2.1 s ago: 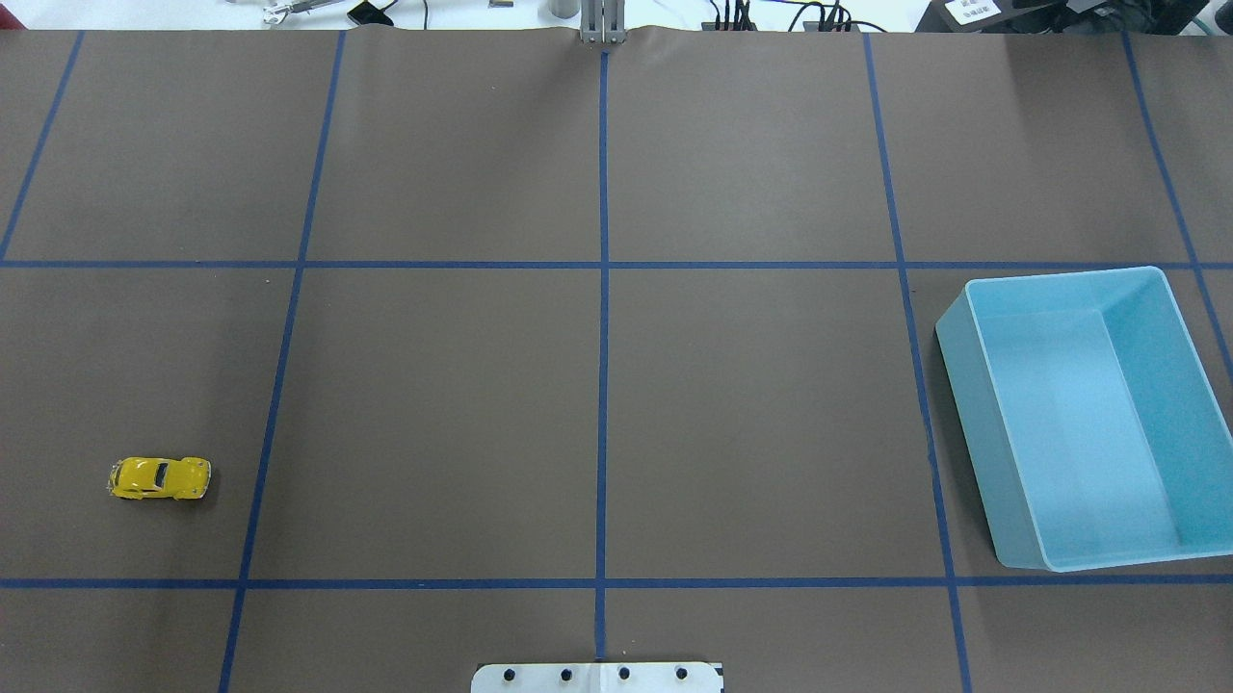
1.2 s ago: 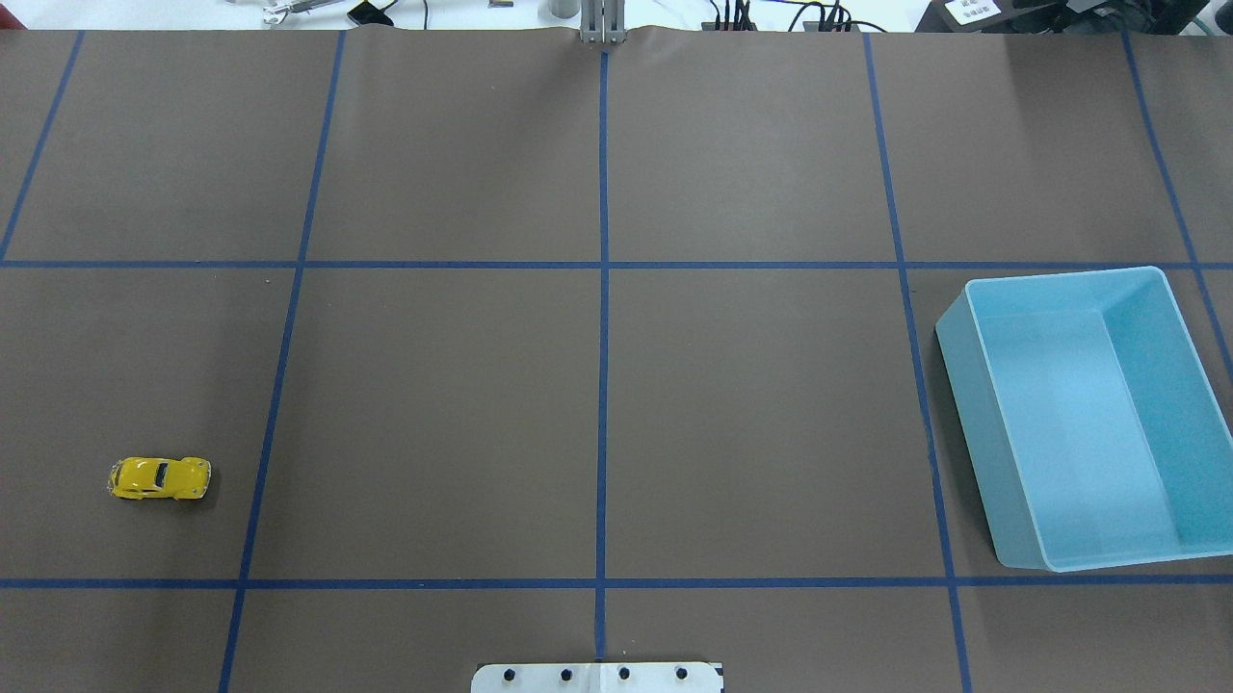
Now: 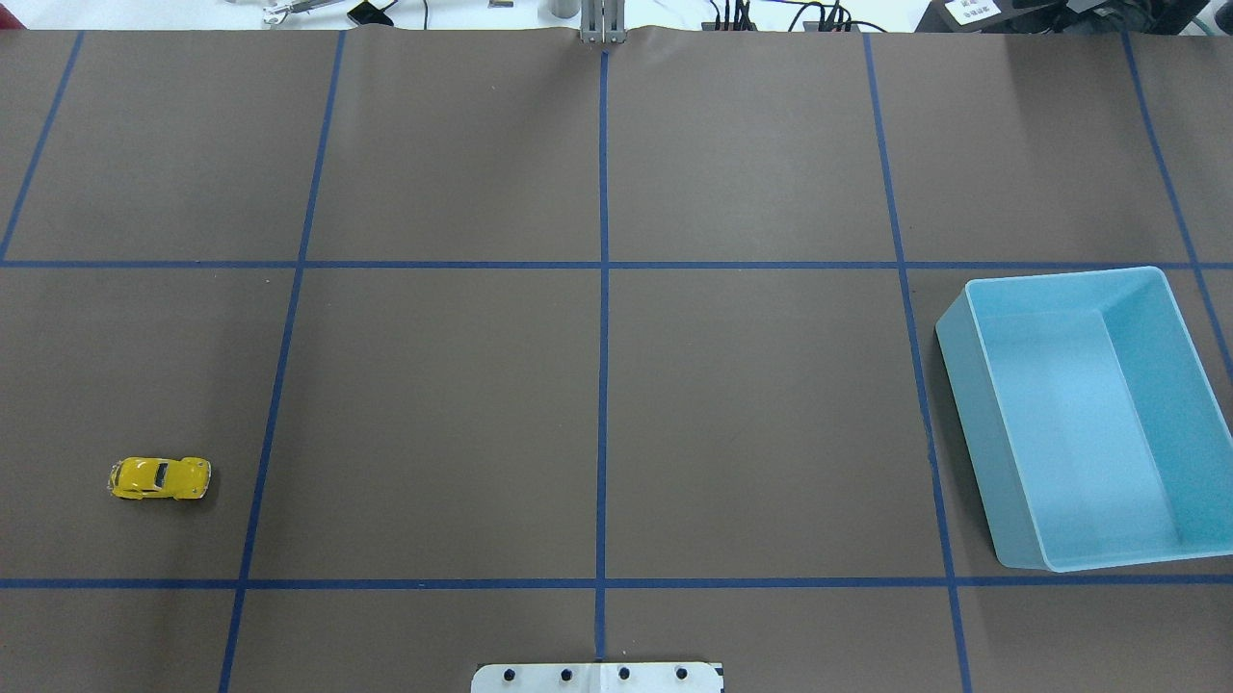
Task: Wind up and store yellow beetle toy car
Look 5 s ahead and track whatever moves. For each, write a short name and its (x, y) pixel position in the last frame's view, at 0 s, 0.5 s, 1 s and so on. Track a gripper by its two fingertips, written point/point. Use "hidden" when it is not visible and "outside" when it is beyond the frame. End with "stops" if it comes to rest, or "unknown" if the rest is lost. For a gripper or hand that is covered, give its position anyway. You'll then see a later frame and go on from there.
robot's left gripper: outside outside outside outside (91, 351)/(104, 431) (170, 387)/(165, 474) (162, 411)/(144, 495) (161, 429)/(144, 510) (161, 431)/(147, 508) (178, 443)/(164, 519) (187, 450)/(173, 526)

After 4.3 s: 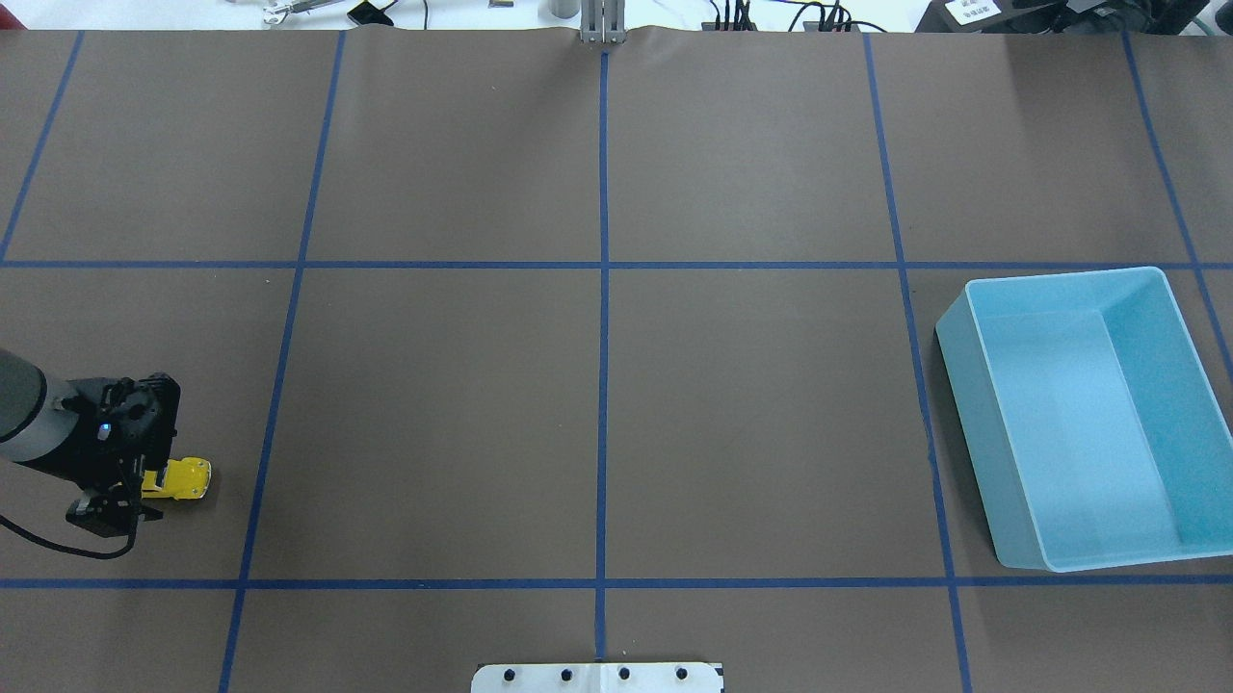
robot's left gripper: (171, 436)/(158, 512) (185, 450)/(171, 526) (189, 450)/(175, 525) (198, 446)/(185, 520) (200, 443)/(187, 517) (197, 441)/(185, 514) (197, 449)/(187, 509) (199, 459)/(192, 499) (206, 455)/(199, 496) (216, 460)/(207, 502) (215, 472)/(205, 514)

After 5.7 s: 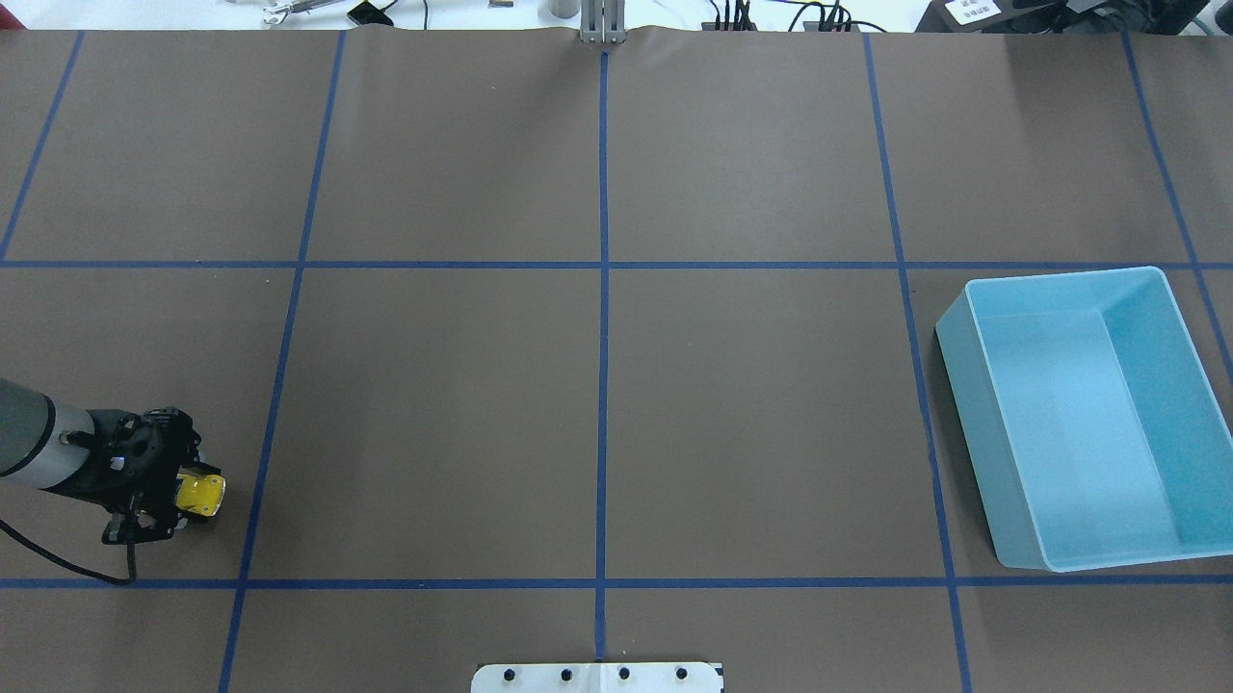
yellow beetle toy car: (177, 489) (165, 483) (153, 477) (135, 473) (112, 471) (92, 471) (78, 470) (63, 471) (49, 473) stops
robot's left gripper: (219, 473)/(207, 515) (204, 462)/(193, 503) (192, 459)/(181, 500) (177, 455)/(166, 496) (148, 455)/(136, 496) (127, 457)/(115, 498) (111, 459)/(98, 499) (95, 459)/(82, 499) (83, 462)/(69, 502) (76, 460)/(63, 500) (68, 451)/(49, 507)

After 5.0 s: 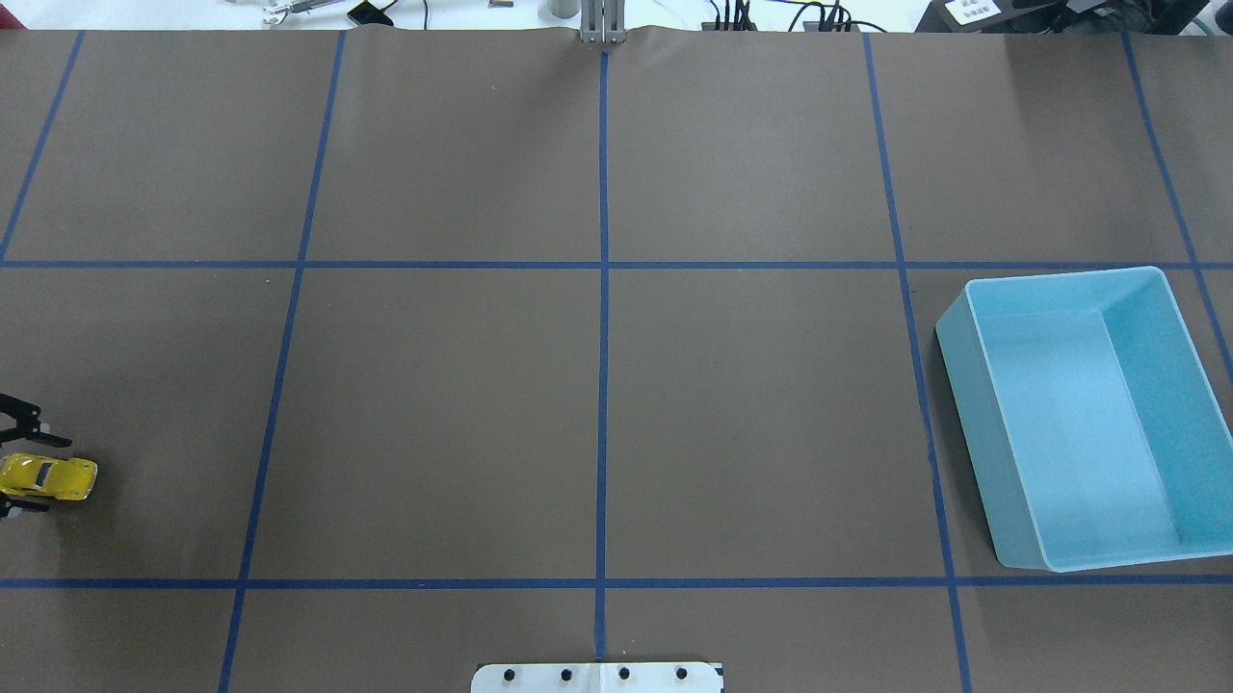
yellow beetle toy car: (46, 477) (376, 502) (705, 526) (843, 536) (926, 542) (940, 543) stops
robot's left gripper: (68, 451)/(49, 507) (58, 438)/(34, 512) (57, 433)/(34, 508) (49, 424)/(28, 498) (41, 419)/(25, 493) (20, 401)/(18, 471) outside outside outside outside outside
robot's right gripper: outside outside outside outside outside outside (1190, 199)/outside (1080, 209)/(1123, 162) (959, 290)/(982, 229) (898, 378)/(896, 307) (907, 430)/(889, 355)

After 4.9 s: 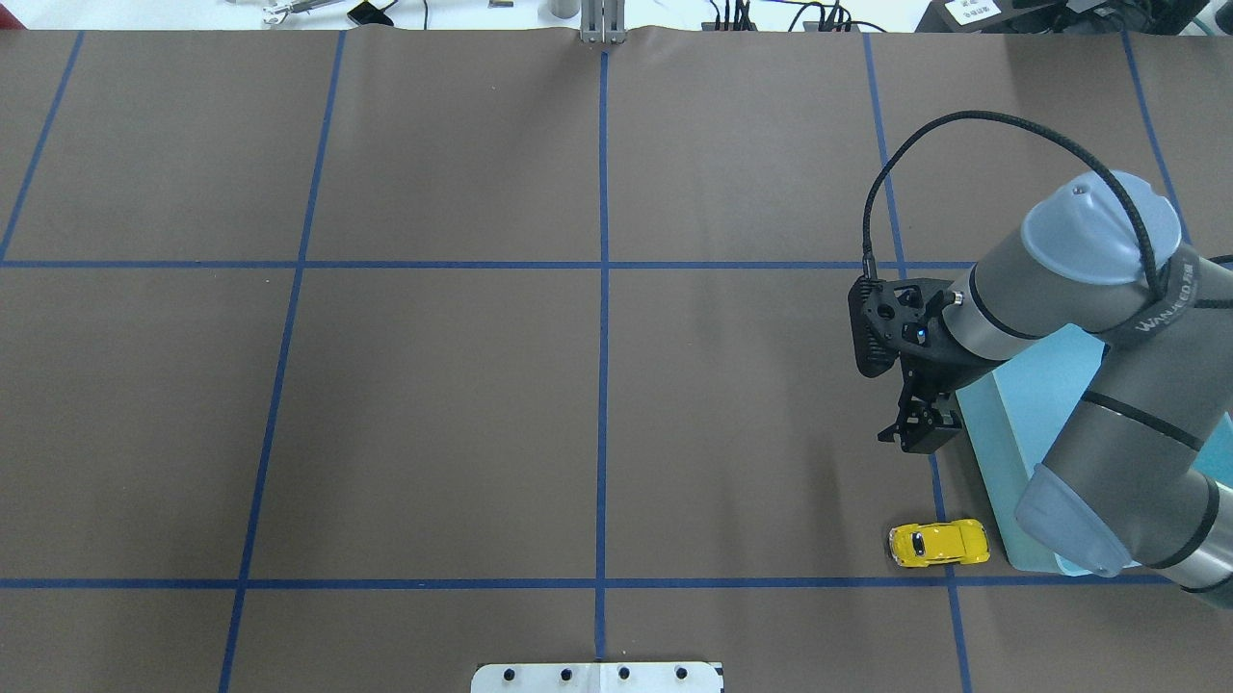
yellow beetle toy car: (940, 543) (940, 543) (940, 543) (940, 543) (940, 543) (940, 543) (940, 543) (940, 543) (936, 538) (933, 519) (993, 459)
robot's right gripper: (898, 418)/(884, 343) (933, 475)/(909, 397) (955, 548)/(921, 468) (969, 572)/(935, 492) (969, 575)/(946, 493) (962, 580)/(935, 500) (967, 573)/(938, 494) (970, 572)/(942, 496) (961, 553)/(944, 505) (947, 525)/(936, 485) (1013, 459)/(998, 417)

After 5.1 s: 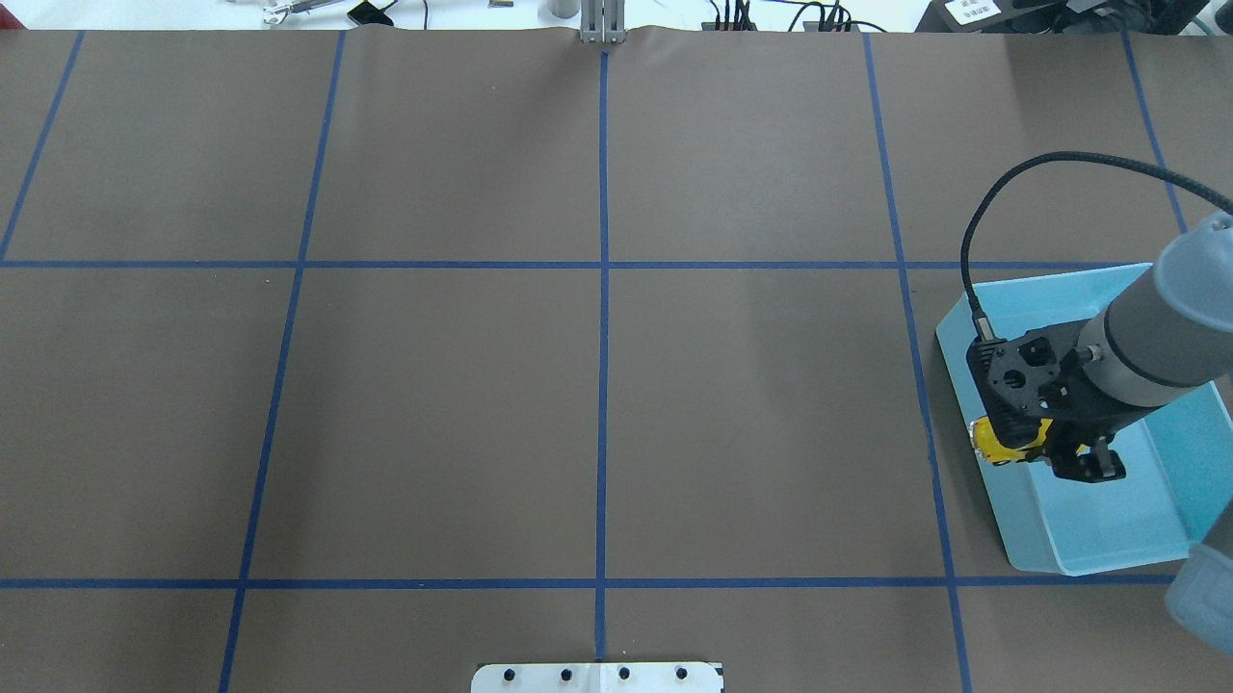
yellow beetle toy car: (1019, 437) (1083, 383) (1085, 387) (1079, 399) (1074, 409) (1066, 416) stops
robot's right gripper: (1047, 435)/(1029, 395) (1124, 371)/(1102, 336) (1106, 379)/(1086, 348) (1102, 390)/(1082, 359) (1103, 403)/(1083, 372) (1119, 418)/(1077, 352) (1176, 364)/(1141, 289) outside outside outside outside

